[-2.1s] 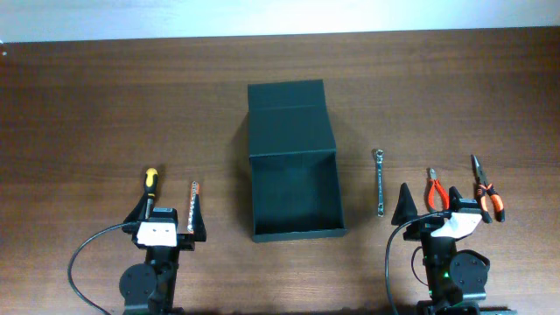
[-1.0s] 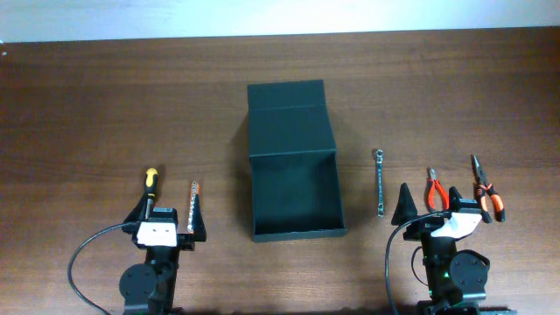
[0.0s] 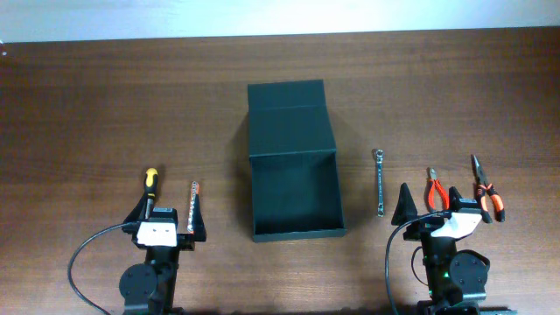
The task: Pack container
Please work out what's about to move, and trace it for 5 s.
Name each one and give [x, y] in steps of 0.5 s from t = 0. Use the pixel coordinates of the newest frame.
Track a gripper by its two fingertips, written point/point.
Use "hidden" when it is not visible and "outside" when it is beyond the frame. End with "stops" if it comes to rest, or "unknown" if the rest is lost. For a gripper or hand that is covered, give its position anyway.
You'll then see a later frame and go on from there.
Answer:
robot's right gripper: [405, 186]/[449, 189] [405, 186]/[449, 189] [399, 187]/[441, 188] [404, 184]/[451, 188] [390, 172]/[435, 172] [381, 166]/[423, 168] [377, 170]/[419, 174] [368, 185]/[407, 186] [368, 186]/[408, 191] [369, 192]/[407, 196] [367, 192]/[406, 193]

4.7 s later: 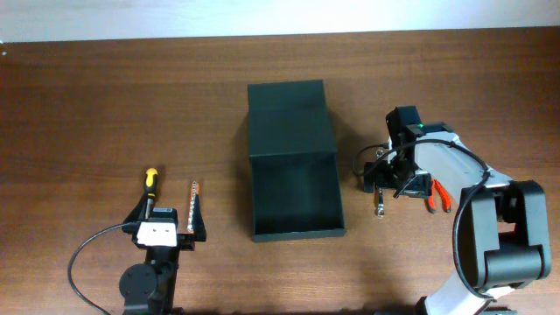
silver wrench: [380, 183] [380, 183] [380, 183] [381, 183] [377, 181] [354, 165] [331, 149] [311, 156] [304, 171] [303, 179] [301, 187]
robot's right gripper: [369, 191]/[408, 195] [366, 191]/[405, 193] [365, 193]/[404, 194] [364, 190]/[402, 191] [381, 189]/[384, 189] [387, 181]/[387, 181] [355, 134]/[355, 134] [310, 169]/[310, 168] [310, 177]/[310, 176] [310, 188]/[310, 187] [306, 192]/[307, 192]

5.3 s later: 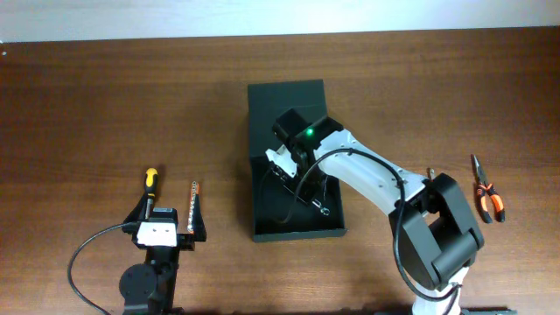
robot's right gripper: [305, 196]/[305, 196] [299, 204]/[309, 192] [278, 176]/[307, 146] [354, 132]/[402, 110] [460, 170]/[521, 177] [417, 182]/[463, 183] [399, 190]/[438, 190] [405, 185]/[446, 188] [403, 193]/[443, 197] stops

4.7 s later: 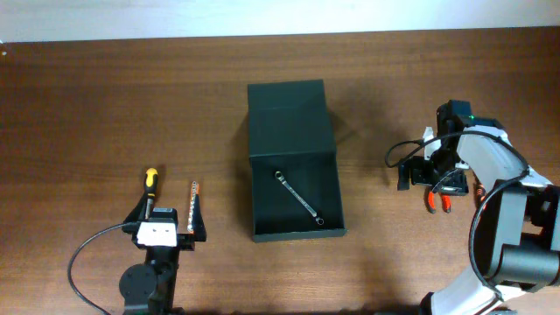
small red-handled cutting pliers: [437, 191] [437, 191] [435, 190] [432, 190] [430, 190] [427, 181] [382, 129] [306, 153] [291, 185] [304, 202] [307, 199]
robot's right gripper: [401, 188]/[440, 193] [403, 189]/[442, 193] [401, 197]/[440, 201] [400, 194]/[439, 198] [416, 197]/[423, 198] [416, 196]/[417, 196] [381, 125]/[381, 125] [303, 170]/[304, 170] [295, 197]/[295, 197] [300, 213]/[313, 204] [287, 189]/[320, 167]

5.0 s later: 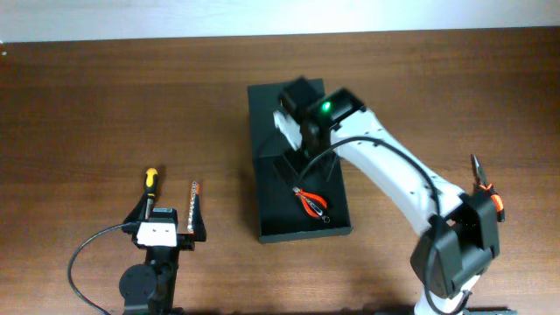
robot's right gripper: [287, 189]/[320, 167] [357, 101]/[411, 87] [501, 151]/[558, 175] [462, 172]/[502, 199] [465, 172]/[509, 189] [463, 180]/[510, 186] [454, 197]/[498, 201] [450, 199]/[493, 202] stops

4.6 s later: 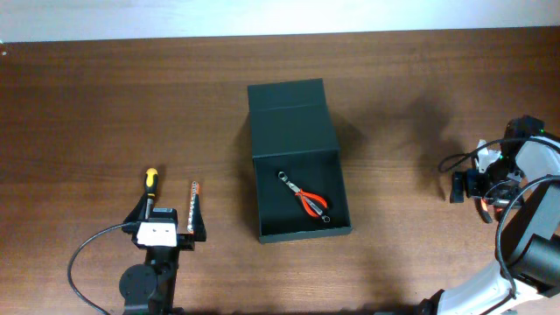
orange and black long-nose pliers: [487, 190] [487, 190] [487, 190] [487, 190] [486, 190] [485, 190] [484, 189] [485, 188] [489, 161] [437, 149] [347, 158]
robot's right gripper: [452, 201]/[493, 206] [450, 199]/[491, 204] [448, 202]/[488, 207] [450, 203]/[490, 208] [457, 204]/[485, 207] [461, 204]/[482, 207] [466, 205]/[477, 206] [471, 205]/[473, 205] [473, 196]/[474, 196] [441, 127]/[441, 127] [337, 157]/[337, 157]

